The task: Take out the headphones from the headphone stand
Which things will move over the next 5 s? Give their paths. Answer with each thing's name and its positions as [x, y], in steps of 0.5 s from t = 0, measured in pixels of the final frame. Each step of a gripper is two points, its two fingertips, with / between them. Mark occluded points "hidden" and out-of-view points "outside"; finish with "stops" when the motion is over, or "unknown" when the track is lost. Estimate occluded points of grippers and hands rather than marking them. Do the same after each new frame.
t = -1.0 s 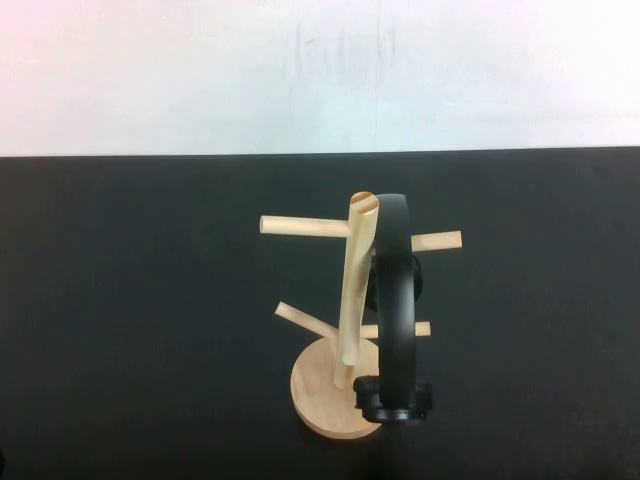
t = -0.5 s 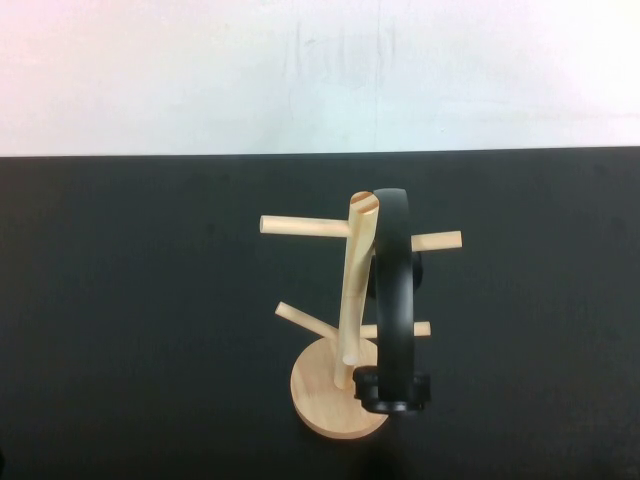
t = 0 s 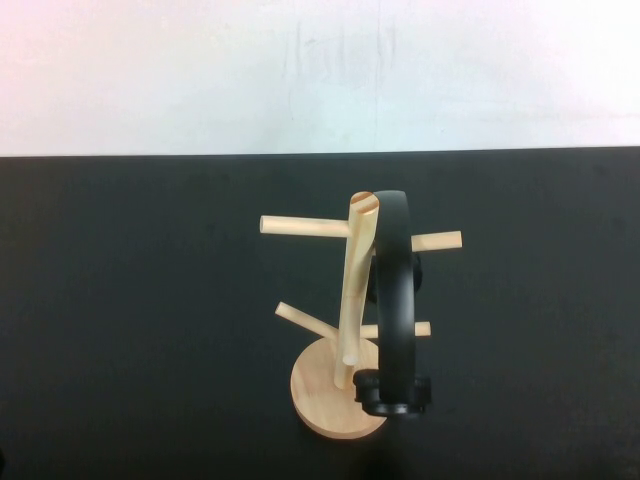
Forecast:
black headphones: [394, 307] [393, 307] [393, 306] [394, 311] [394, 309] [394, 308] [394, 307] [393, 305] [394, 311] [420, 285] [433, 257]
black robot gripper: outside outside outside outside outside outside [572, 333]/[589, 316] [488, 321]/[516, 292] [386, 311]/[375, 301] [365, 312]/[361, 303] [375, 299]/[372, 291]

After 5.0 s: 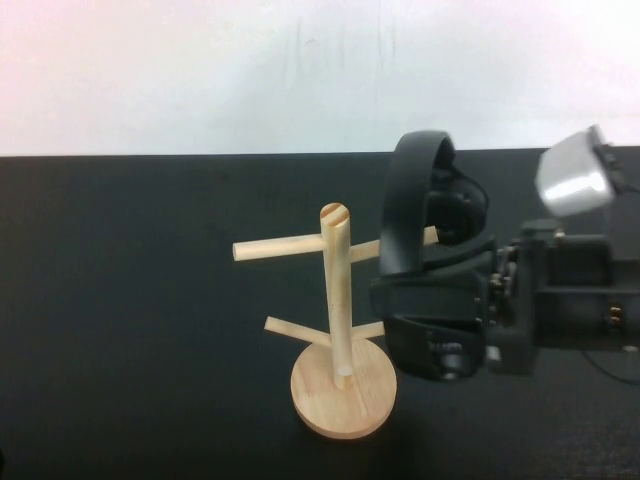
black headphones: [433, 257] [596, 210] hidden [596, 413] [564, 382] [542, 362] stops
black robot gripper: [375, 299]/[372, 291] [511, 272]/[510, 263] outside [516, 365]/[526, 360] [500, 326]/[514, 317] [534, 269]/[535, 251] outside outside outside outside outside

